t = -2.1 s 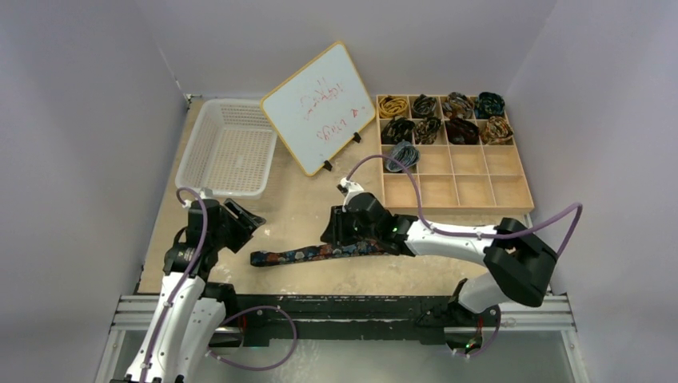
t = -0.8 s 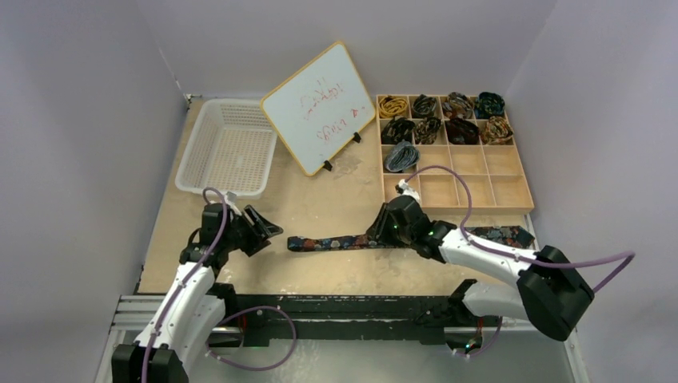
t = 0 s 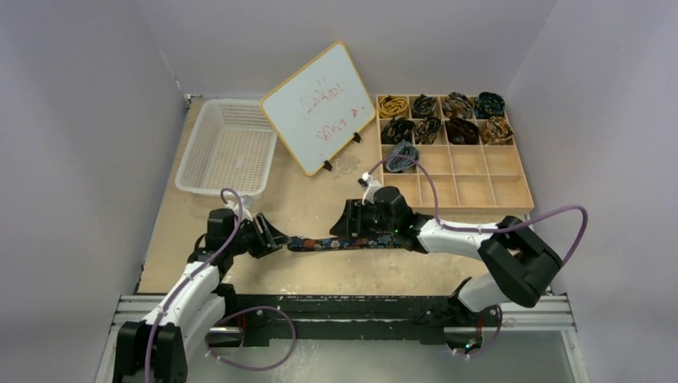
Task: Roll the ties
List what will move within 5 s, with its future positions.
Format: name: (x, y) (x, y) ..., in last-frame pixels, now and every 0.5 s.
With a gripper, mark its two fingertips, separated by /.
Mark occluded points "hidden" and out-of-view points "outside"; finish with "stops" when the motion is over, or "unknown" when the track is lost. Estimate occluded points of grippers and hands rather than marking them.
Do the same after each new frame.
robot's right gripper: (330, 231)/(344, 229) (313, 240)/(325, 236) (302, 244)/(308, 241) (306, 238)/(306, 238) (305, 239)/(306, 239) (306, 243)/(307, 242) (306, 243)/(307, 242) (304, 244)/(306, 244) (302, 244)/(308, 242) (312, 244)/(314, 243) (310, 243)/(311, 243)

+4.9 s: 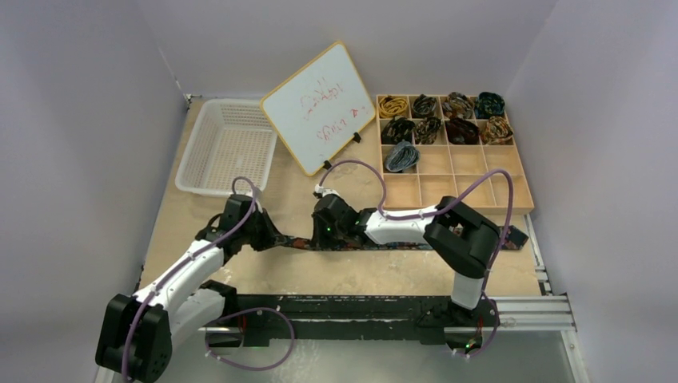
robot's left gripper: (283, 240)/(285, 239) (280, 229)/(281, 229) (288, 226)/(290, 226) (298, 226)/(299, 226) (301, 227)/(303, 227) (312, 237)/(316, 236) (306, 224)/(320, 222) (276, 226)/(291, 217) (271, 228)/(286, 219) (271, 233)/(286, 224) (270, 241)/(284, 231)
robot's right gripper: (313, 244)/(313, 244) (298, 241)/(299, 241) (295, 238)/(295, 238) (302, 235)/(304, 235) (323, 229)/(328, 230) (335, 213)/(344, 215) (332, 217)/(351, 216) (309, 240)/(325, 219) (303, 247)/(310, 222) (303, 247)/(305, 232) (299, 248)/(300, 238)

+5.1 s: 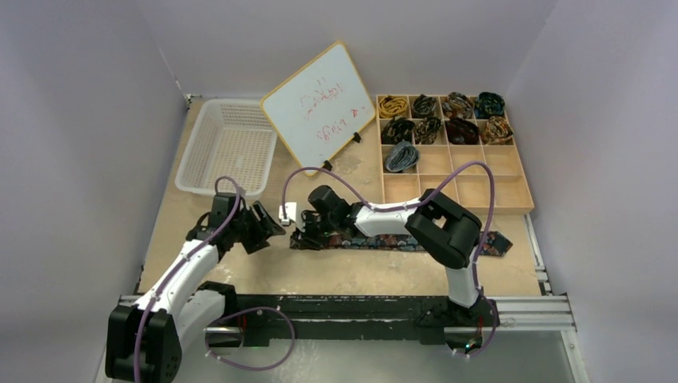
robot's right gripper: (299, 248)/(299, 239) (294, 257)/(297, 233) (305, 230)/(323, 224) (307, 237)/(319, 239) (306, 236)/(318, 239) (309, 242)/(314, 243) (308, 241)/(310, 242) (312, 236)/(314, 236) (314, 243)/(316, 243) stops

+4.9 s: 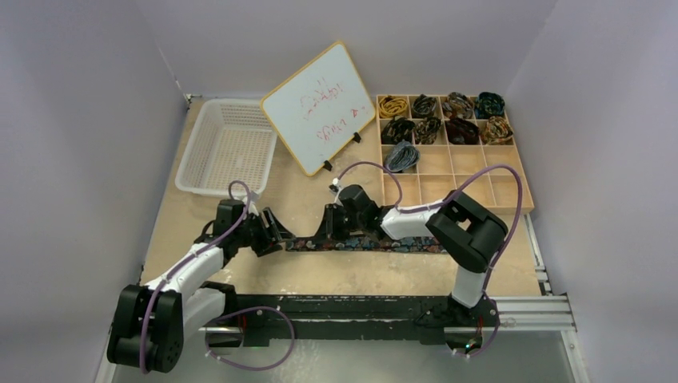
dark floral tie: (397, 244) (397, 244) (397, 243) (397, 243) (395, 242) (391, 240) (387, 239) stops
robot's left gripper: (282, 245)/(294, 237) (285, 245)/(296, 237) (289, 247)/(298, 241) (291, 245)/(294, 243) (291, 242)/(293, 241) (288, 236)/(289, 235) (283, 232)/(285, 231) stops
robot's right gripper: (313, 240)/(315, 240) (313, 241)/(315, 241) (312, 242)/(314, 242) (311, 242)/(313, 242) (311, 236)/(318, 237) (309, 237)/(312, 237) (309, 235)/(311, 235) (306, 231)/(308, 231) (302, 225)/(304, 225) (298, 229)/(300, 229) (293, 229)/(295, 229)

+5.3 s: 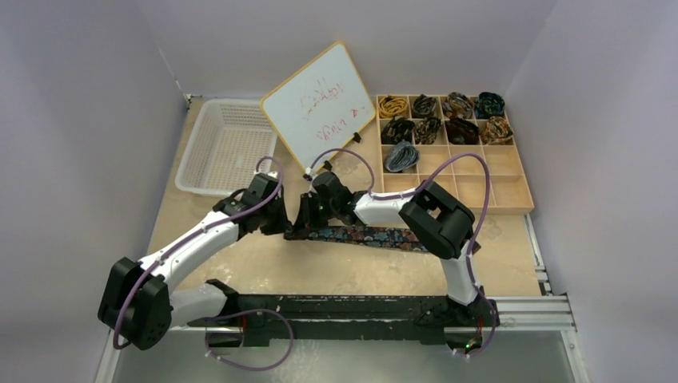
robot's left gripper: (288, 229)/(291, 229) (293, 230)/(296, 230) (310, 230)/(313, 230) (319, 233)/(331, 234) (313, 220)/(334, 219) (274, 224)/(296, 217) (267, 233)/(287, 223) stops
robot's right gripper: (293, 230)/(295, 230) (311, 229)/(316, 229) (330, 225)/(341, 225) (339, 220)/(355, 222) (339, 209)/(361, 203) (320, 231)/(334, 207) (308, 247)/(313, 218) (308, 241)/(311, 224) (306, 238)/(307, 228) (299, 239)/(299, 230) (296, 242)/(296, 231)

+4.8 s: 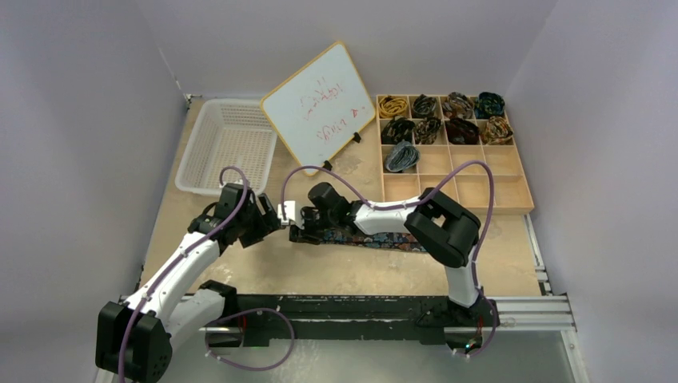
robot's left gripper: (264, 236)/(284, 225) (265, 236)/(285, 225) (267, 234)/(286, 223) (267, 233)/(287, 222) (269, 235)/(289, 224) (272, 235)/(291, 225) (281, 238)/(299, 229) (289, 233)/(305, 227) (295, 236)/(307, 232) (300, 231)/(308, 229) (300, 230)/(302, 230)
robot's right gripper: (297, 241)/(297, 230) (297, 245)/(298, 226) (303, 213)/(321, 191) (308, 231)/(324, 232) (307, 227)/(319, 229) (311, 230)/(319, 231) (316, 232)/(322, 233) stops

